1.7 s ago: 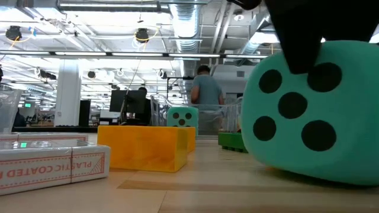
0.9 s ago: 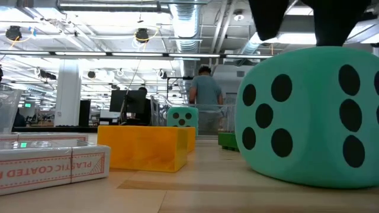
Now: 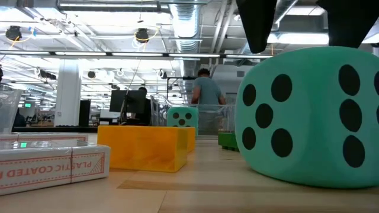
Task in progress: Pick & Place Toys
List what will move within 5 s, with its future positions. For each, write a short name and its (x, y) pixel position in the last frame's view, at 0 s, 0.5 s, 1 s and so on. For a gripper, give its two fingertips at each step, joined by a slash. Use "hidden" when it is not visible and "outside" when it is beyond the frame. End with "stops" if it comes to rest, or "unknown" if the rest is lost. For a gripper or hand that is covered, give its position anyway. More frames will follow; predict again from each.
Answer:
teal foam die: (317, 117) (318, 112) (319, 111) (319, 115) (319, 116) (320, 113) (320, 111) (309, 106) (293, 102) (246, 98) (234, 105)
yellow building block: (143, 148) (143, 148) (143, 148) (143, 148) (143, 148) (143, 148) (143, 148) (143, 148) (143, 148) (131, 147) (125, 146)
robot's right gripper: (257, 60)/(332, 73) (252, 63)/(325, 75) (259, 78)/(335, 87) (266, 70)/(348, 80) (264, 64)/(350, 76) (256, 66)/(343, 77) (250, 80)/(341, 92) (248, 85)/(340, 98) (238, 77)/(327, 92) (199, 74)/(290, 99) (178, 96)/(270, 125)

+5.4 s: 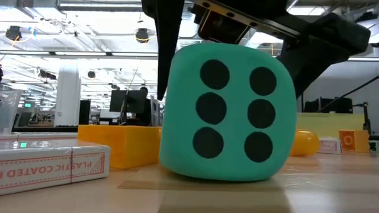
teal foam die: (228, 112) (234, 43) (235, 10) (227, 32) (221, 64) (219, 77) (216, 76) (214, 73) stops
robot's left gripper: outside outside outside outside outside outside outside outside (178, 22)/(182, 1) (198, 42)/(198, 42) (213, 52)/(213, 52)
robot's right gripper: (175, 128)/(266, 151) (216, 44)/(276, 62) outside (216, 30)/(234, 41) (211, 68)/(228, 74) (218, 78)/(231, 82) (212, 76)/(216, 83) (213, 68)/(215, 78) (214, 68)/(216, 80) (212, 67)/(212, 79) (212, 68)/(212, 79)

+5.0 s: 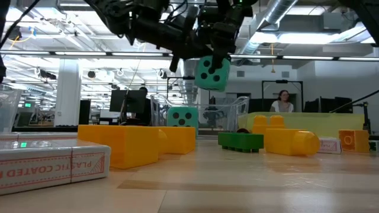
teal foam die: (213, 73) (216, 77) (215, 76) (211, 78) (215, 108) (217, 117) stops
robot's left gripper: (213, 52)/(213, 52) (211, 65)/(211, 65) (211, 54)/(211, 54) (204, 68)/(204, 68) (208, 57)/(208, 57) (203, 47)/(203, 47) (175, 14)/(175, 14) outside outside outside outside
robot's right gripper: (212, 68)/(212, 79) (210, 69)/(210, 80) (206, 64)/(206, 76) (206, 65)/(206, 77) (204, 63)/(204, 76) (209, 62)/(210, 75) (212, 10)/(215, 30) outside/(238, 4) outside outside outside

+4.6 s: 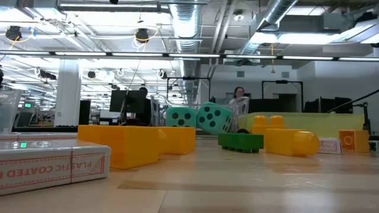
yellow building block: (291, 142) (291, 142) (291, 142) (291, 142) (291, 142) (291, 142) (291, 142) (291, 142) (291, 142) (291, 142) (288, 131)
robot's right gripper: outside outside outside (288, 23)/(311, 42) (257, 63)/(292, 80) (272, 118)/(312, 122) (258, 119)/(294, 121) (258, 124)/(293, 125) (265, 139)/(298, 137) (273, 139)/(295, 137) (277, 138)/(292, 137)

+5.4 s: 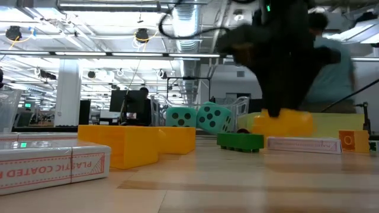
yellow building block: (286, 122) (284, 56) (284, 49) (293, 70) (311, 96) (322, 118) (320, 126) stops
robot's right gripper: (275, 117)/(287, 117) (277, 47)/(288, 48) (279, 48)/(287, 48) (287, 62)/(294, 61) (305, 99)/(313, 97) (309, 114)/(318, 113) (307, 121)/(316, 119) (307, 121)/(319, 118) (298, 104)/(311, 103) (270, 33)/(277, 45) (266, 11)/(272, 28)

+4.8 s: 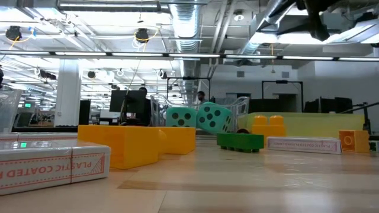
yellow building block: (172, 140) (172, 140) (172, 140) (172, 140) (172, 140) (172, 140) (172, 138) (172, 131) (170, 137) stops
robot's left gripper: outside outside outside outside (173, 7)/outside (186, 78)/(188, 73) (189, 117)/(192, 119) (189, 125)/(192, 127) (192, 123)/(195, 123) (195, 121)/(200, 120) (181, 129)/(190, 127)
robot's right gripper: (269, 19)/(276, 34) outside/(270, 14) outside/(271, 12) outside/(270, 10) outside/(271, 6) outside outside outside stops

